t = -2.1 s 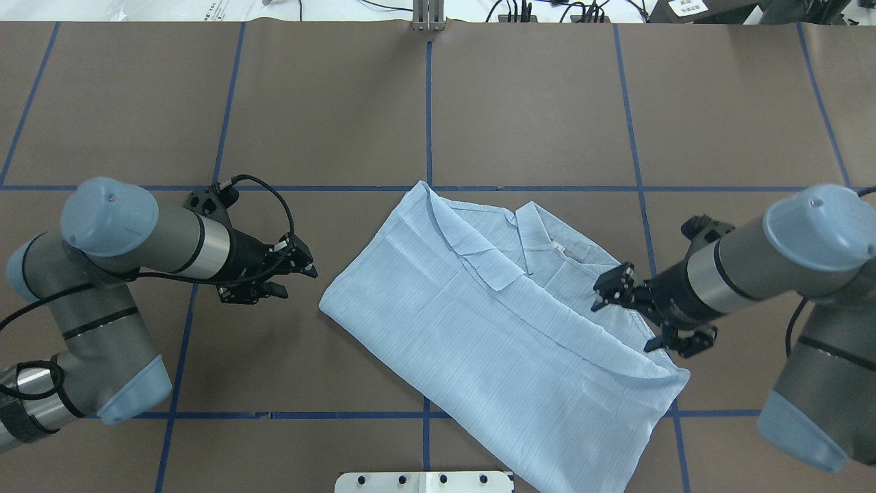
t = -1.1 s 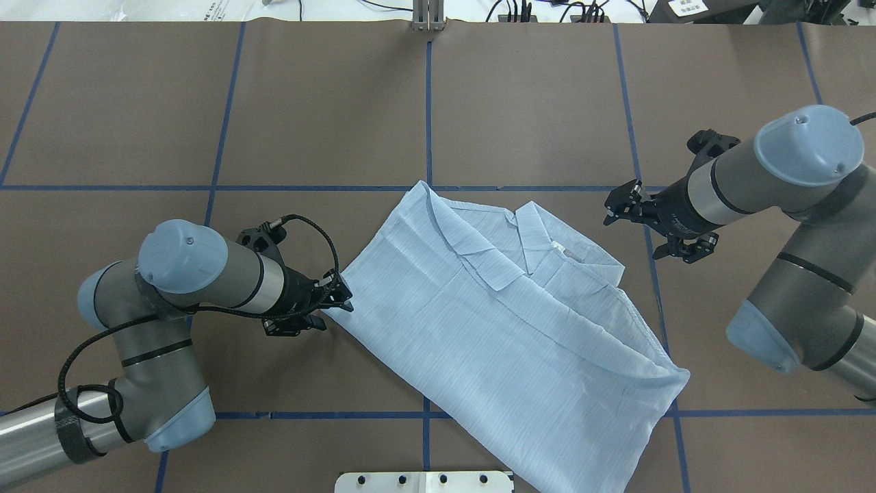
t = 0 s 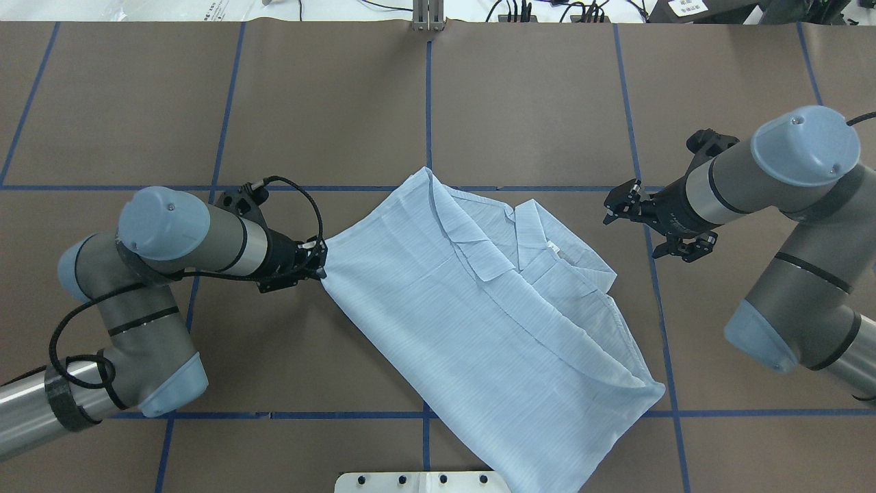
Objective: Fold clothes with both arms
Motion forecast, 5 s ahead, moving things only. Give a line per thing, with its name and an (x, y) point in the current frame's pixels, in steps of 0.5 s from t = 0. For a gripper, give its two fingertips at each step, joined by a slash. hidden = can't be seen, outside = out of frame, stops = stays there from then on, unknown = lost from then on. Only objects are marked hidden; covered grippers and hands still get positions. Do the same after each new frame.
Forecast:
light blue shirt: (498, 323) (442, 286) (424, 256) stops
robot's left gripper: (324, 273)/(324, 273) (325, 164)/(325, 164) (336, 115)/(336, 114) (311, 118)/(332, 108) (262, 118)/(283, 108) (253, 117)/(275, 108) (253, 117)/(275, 108) (255, 113)/(277, 103) (250, 106)/(272, 96) (248, 105)/(270, 94) (243, 109)/(265, 99)
robot's right gripper: (608, 221)/(652, 251) (599, 220)/(644, 250) (539, 224)/(584, 252) (458, 286)/(507, 303) (444, 347)/(496, 339) (456, 371)/(504, 350) (491, 359)/(538, 337) (566, 366)/(613, 342) (556, 366)/(606, 343) (499, 359)/(554, 373) (482, 354)/(517, 397)

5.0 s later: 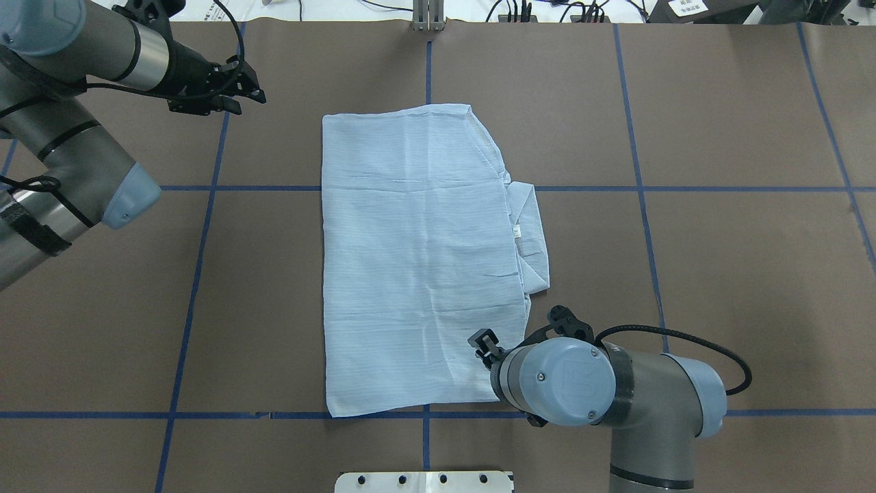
robot's left gripper: (243, 109)/(265, 99) (241, 110)/(264, 100) (239, 111)/(262, 100) (238, 112)/(261, 101) (238, 112)/(260, 101) (236, 114)/(259, 103) (264, 144)/(286, 127) (311, 278)/(333, 255) (332, 382)/(353, 356) (327, 415)/(349, 389) (327, 421)/(345, 398)
robot's right gripper: (482, 354)/(517, 397) (483, 356)/(510, 402) (480, 360)/(507, 406) (481, 371)/(504, 409) (486, 386)/(495, 400) (490, 390)/(490, 391) stops

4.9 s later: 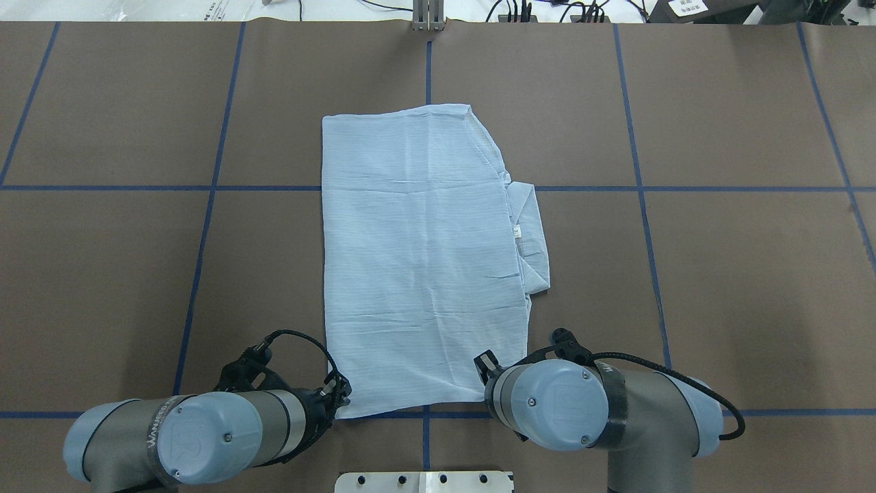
light blue shirt: (423, 260) (424, 257) (424, 246) (424, 218) (423, 196) (420, 185) stops
robot's left gripper: (326, 421)/(346, 396) (338, 410)/(339, 409) (343, 364)/(343, 364) (337, 249)/(338, 249) (321, 162)/(321, 162) (321, 122)/(321, 121) (325, 112)/(325, 112) (309, 113)/(325, 95) (271, 112)/(292, 100) (131, 99)/(156, 98) outside
robot's right gripper: (493, 392)/(494, 392) (494, 391)/(495, 391) (494, 352)/(494, 353) (498, 257)/(498, 258) (483, 170)/(483, 170) (467, 130)/(467, 131) (460, 122)/(460, 122) (450, 84)/(473, 108) (498, 77)/(538, 105) (631, 91)/(682, 106) (769, 116)/(830, 116)

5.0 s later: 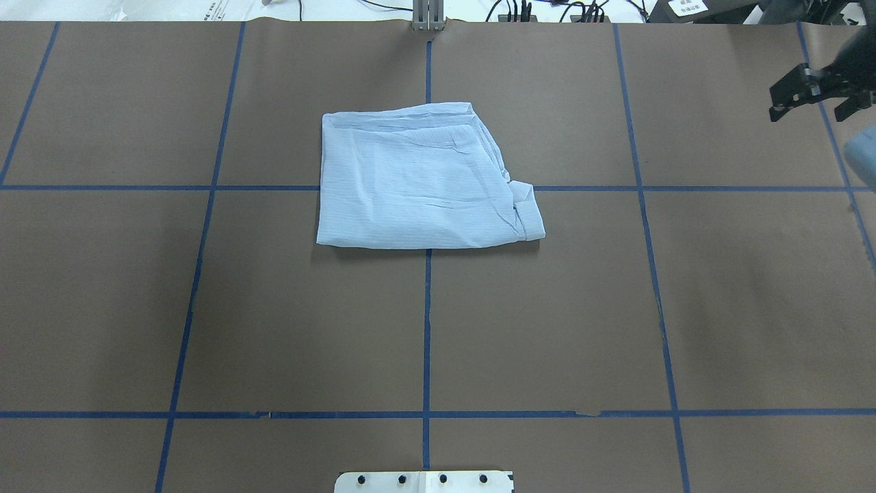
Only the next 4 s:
robot's right gripper: (774, 118)/(834, 117) outside outside outside outside outside outside outside outside

